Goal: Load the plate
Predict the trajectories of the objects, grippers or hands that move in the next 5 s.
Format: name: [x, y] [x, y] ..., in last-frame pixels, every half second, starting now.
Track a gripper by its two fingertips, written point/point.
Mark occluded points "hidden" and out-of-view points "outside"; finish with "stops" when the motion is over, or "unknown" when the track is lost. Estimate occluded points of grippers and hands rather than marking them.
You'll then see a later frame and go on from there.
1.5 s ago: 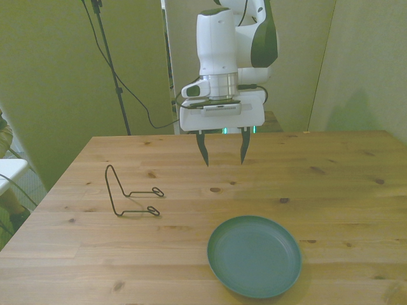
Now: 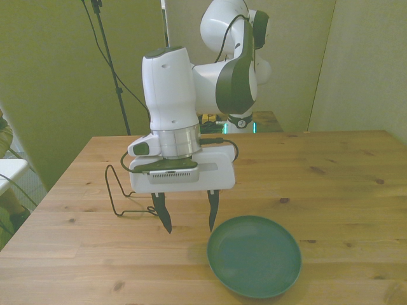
green plate: [254, 257] [254, 257] [254, 257] [254, 257] [255, 257] [256, 256] [257, 256] [260, 257] [266, 258] [269, 245] [239, 210]
robot gripper: [170, 234]/[211, 232] [179, 245]/[218, 241] [187, 254]/[225, 249] [195, 259]/[233, 252] [204, 263]/[239, 257] [208, 262]/[234, 257] [212, 261]/[229, 258] [216, 259]/[225, 258] [219, 257]/[224, 257] [219, 243]/[224, 243] [190, 202]/[195, 200]

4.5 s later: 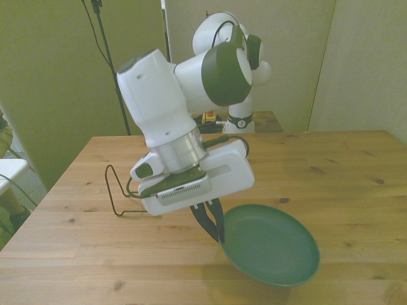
green plate: [269, 245] [239, 210] [202, 190] [162, 174] [137, 163] [129, 156] [122, 150] [119, 154] [115, 157] [115, 162] [117, 173]
robot gripper: [219, 243]/[224, 243] [190, 202]/[195, 200] [158, 179]/[163, 176] [125, 160]/[131, 157] [104, 146]/[110, 143] [99, 136]/[106, 133] [95, 129]/[102, 127] [93, 134]/[99, 131] [90, 138]/[97, 135] [90, 142]/[97, 139] [93, 150]/[100, 148]

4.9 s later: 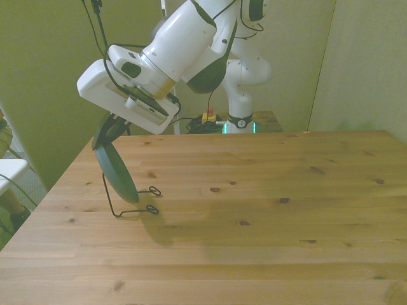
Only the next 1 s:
robot gripper: [93, 151]/[100, 147] [95, 150]/[100, 148] [92, 143]/[112, 149]

